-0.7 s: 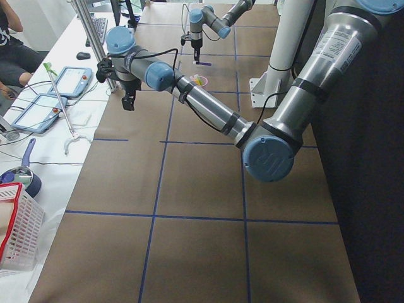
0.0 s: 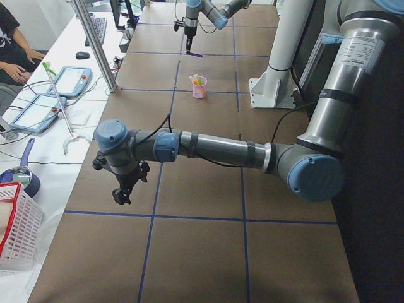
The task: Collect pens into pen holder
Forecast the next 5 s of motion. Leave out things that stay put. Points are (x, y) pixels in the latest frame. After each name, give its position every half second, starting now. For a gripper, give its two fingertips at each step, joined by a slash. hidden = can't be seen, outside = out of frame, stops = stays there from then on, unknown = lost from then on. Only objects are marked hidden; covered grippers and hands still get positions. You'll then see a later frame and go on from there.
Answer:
purple pen: (195, 55) (190, 55) (186, 55) (186, 58) (191, 62) (195, 67) (198, 72) (199, 79) (200, 85) (200, 88) (200, 88)
robot's left gripper: (129, 201)/(144, 182) (161, 239)/(175, 218) (164, 241)/(176, 219) stops
robot's right gripper: (189, 55)/(189, 54) (182, 51)/(182, 50) (176, 51)/(176, 50) (176, 52)/(176, 50) (182, 55)/(182, 53) (191, 63)/(191, 62) (190, 70)/(190, 69) (190, 74)/(190, 72) (191, 75)/(189, 71) (189, 68)/(186, 61) (180, 47)/(178, 41)

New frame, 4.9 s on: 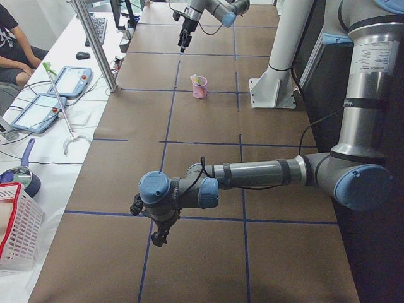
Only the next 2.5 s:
robot's left gripper: (165, 241)/(177, 219) (165, 241)/(177, 219) (166, 242)/(177, 220) (166, 243)/(177, 220) (168, 244)/(178, 221) (177, 246)/(186, 222)
robot's right gripper: (180, 49)/(178, 44) (181, 32)/(180, 26) (187, 17)/(185, 12) (193, 5)/outside outside outside

